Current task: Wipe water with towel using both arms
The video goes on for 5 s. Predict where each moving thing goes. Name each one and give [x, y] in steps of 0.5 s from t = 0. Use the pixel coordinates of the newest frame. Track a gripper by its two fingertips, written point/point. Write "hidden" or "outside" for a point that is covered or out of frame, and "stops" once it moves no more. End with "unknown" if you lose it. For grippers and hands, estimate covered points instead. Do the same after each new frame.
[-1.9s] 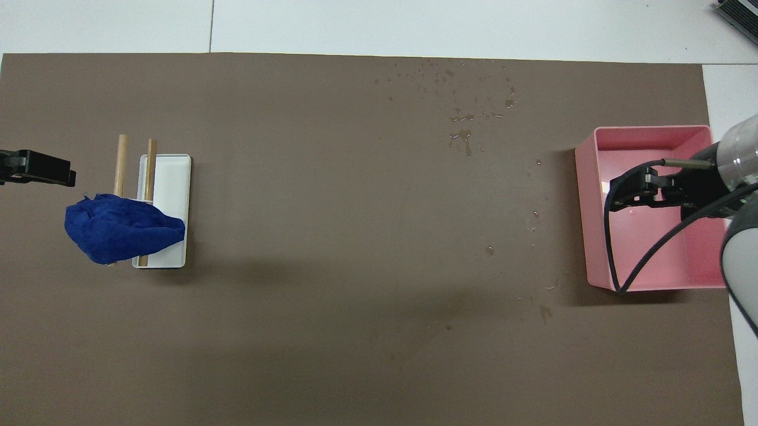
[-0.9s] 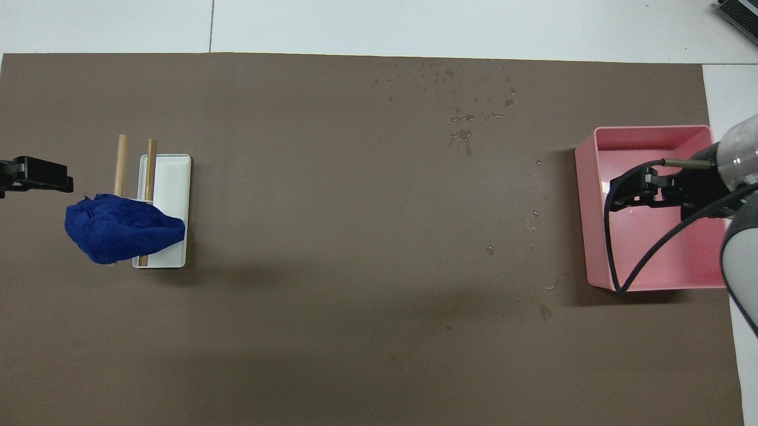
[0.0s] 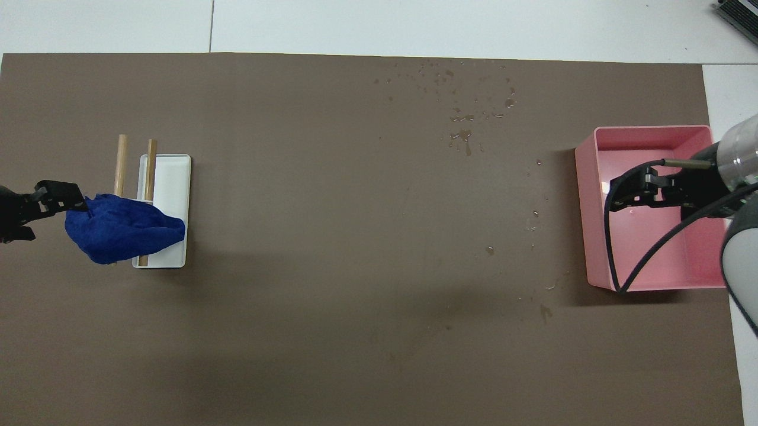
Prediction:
blue towel: [121, 228] [125, 228] [124, 224] [134, 206] [244, 196] [367, 201] [425, 205] [469, 205] [468, 195] [461, 182] [462, 147]
robot's left gripper: [93, 207]/[54, 244] [108, 208]/[81, 246] [96, 217]/[88, 228] [99, 192]/[93, 201] [206, 175]/[203, 187] [338, 187]/[338, 199] [401, 193]/[403, 206] [451, 195]/[453, 209] [449, 180]/[453, 194] [445, 165]/[454, 201] [349, 141]/[366, 208]
robot's right gripper: [681, 214]/[615, 204] [681, 214]/[615, 204] [681, 214]/[615, 204] [681, 214]/[615, 204] [688, 213]/[622, 203] [618, 221]/[565, 181] [535, 222]/[512, 160] [466, 214]/[458, 147] [456, 189]/[454, 165] [457, 170]/[457, 170] [464, 128]/[464, 128]

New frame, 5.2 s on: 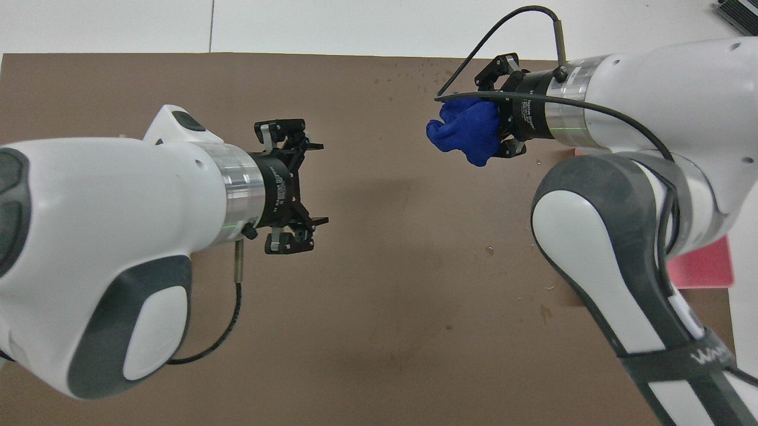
blue towel: [465, 130] [487, 112] [524, 82] [513, 90] [459, 95] [458, 105] [455, 151] [459, 201] [519, 191] [642, 208] [650, 226]
robot's left gripper: [319, 147]/[328, 214] [214, 161]/[195, 223] [130, 172]/[88, 221] [75, 198]/[17, 229] [61, 195]/outside [73, 196]/[7, 198] [67, 200]/[0, 199] [69, 201]/[3, 199] [70, 202]/[4, 197] stops
robot's right gripper: [469, 110]/[469, 110] [502, 68]/[502, 68] [530, 65]/[530, 65] [517, 71]/[517, 71] [463, 81]/[463, 81] [472, 98]/[472, 98] [462, 147]/[462, 147] [462, 199]/[462, 199] [521, 171]/[521, 171] [642, 189]/[642, 189] [653, 225]/[653, 225]

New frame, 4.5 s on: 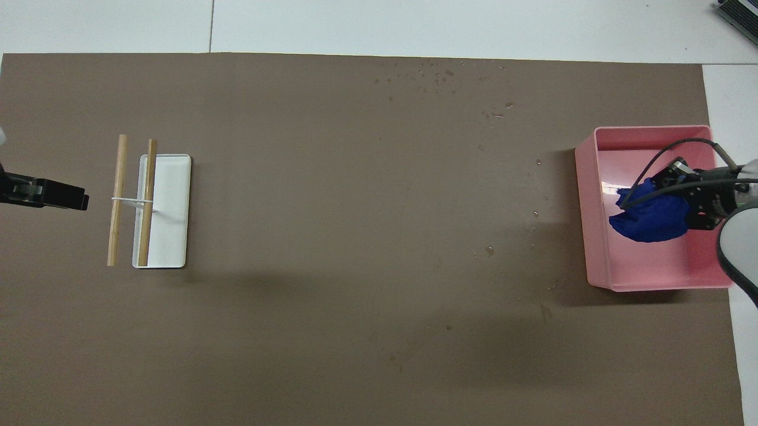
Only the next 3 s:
blue towel: [653, 213] [650, 227] [646, 237] stops
robot's right gripper: [648, 194]/[648, 194] [652, 225]/[652, 225] [659, 223]/[637, 213] [681, 207]/[630, 201] [734, 184]/[666, 178] [741, 200]/[673, 192] [733, 203]/[666, 197]

